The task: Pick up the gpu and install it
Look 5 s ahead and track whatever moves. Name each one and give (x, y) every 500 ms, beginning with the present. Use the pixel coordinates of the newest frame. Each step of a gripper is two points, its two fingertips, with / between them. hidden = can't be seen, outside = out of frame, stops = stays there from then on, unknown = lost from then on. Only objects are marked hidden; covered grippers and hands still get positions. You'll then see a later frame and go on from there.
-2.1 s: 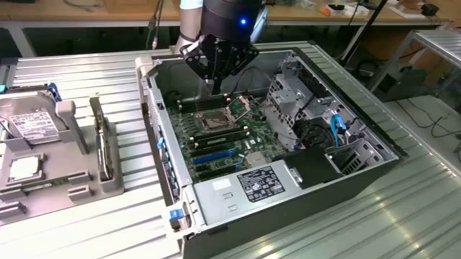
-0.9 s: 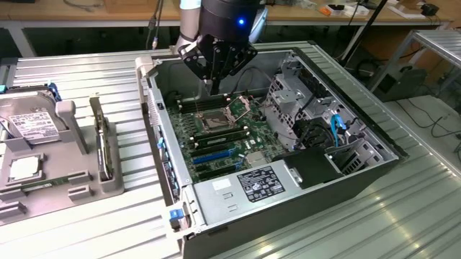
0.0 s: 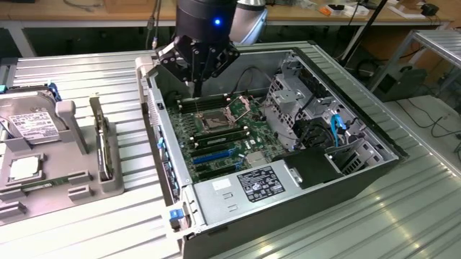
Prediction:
gripper: (194, 92)/(194, 92) (181, 93)/(180, 93) (166, 92)/(165, 92) (152, 92)/(152, 92) (129, 93)/(128, 93) (115, 94)/(114, 94) (110, 95)/(109, 95) (110, 95)/(109, 95) (110, 95)/(109, 95) (116, 94)/(102, 96) (108, 98)/(85, 102)

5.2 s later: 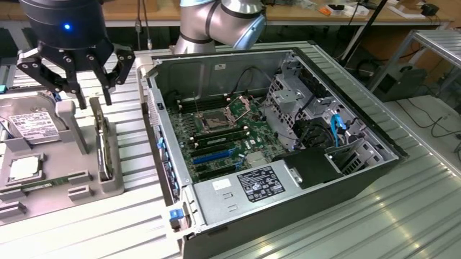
gripper: (107, 101)/(84, 104) (108, 106)/(86, 109) (110, 115)/(89, 119) (112, 122)/(91, 126) (111, 126)/(91, 130) (110, 131)/(90, 135) (110, 135)/(90, 138) (107, 137)/(88, 141) (108, 141)/(89, 145) (109, 144)/(91, 148) (110, 147)/(92, 151)

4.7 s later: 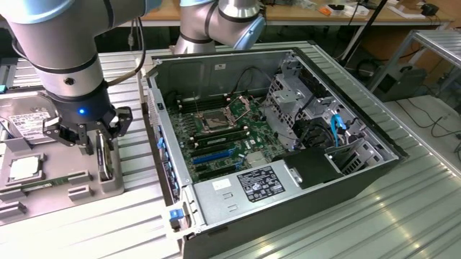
graphics card: (103, 145) (103, 145) (103, 145) (103, 145) (103, 145) (102, 145) (99, 140) (93, 132) (86, 122) (90, 112) (97, 103)
gripper: (110, 146)/(92, 150) (110, 147)/(92, 151) (108, 148)/(95, 150) (106, 148)/(96, 150) (106, 148)/(96, 150) (106, 148)/(96, 150) (103, 140)/(93, 142) (99, 131)/(89, 132) (94, 118)/(83, 120) (89, 104)/(77, 106) (83, 88)/(70, 89)

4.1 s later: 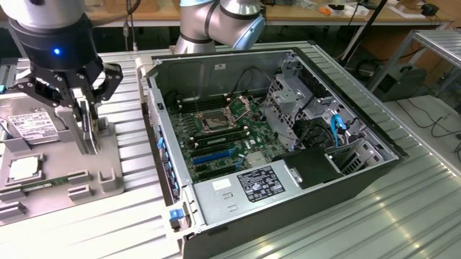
graphics card: (85, 119) (92, 110) (98, 101) (105, 91) (112, 82) (116, 77) (117, 76) (135, 73) (154, 71) (177, 69) (197, 67)
gripper: (93, 115)/(81, 117) (88, 102)/(75, 103) (81, 84)/(68, 85) (84, 77)/(71, 78) (116, 74)/(103, 75) (122, 73)/(110, 74) (122, 70)/(110, 71) (138, 69)/(126, 69) (157, 67)/(146, 68) (181, 65)/(171, 65) (200, 63)/(191, 64)

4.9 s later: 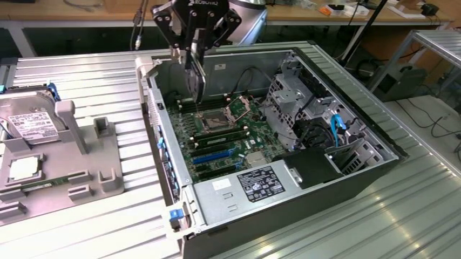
graphics card: (194, 68) (205, 66) (216, 65) (226, 64) (237, 62) stops
gripper: (196, 63)/(186, 64) (217, 62)/(208, 62) (229, 60)/(220, 61) (240, 59)/(232, 60) (246, 58)/(238, 59) stops

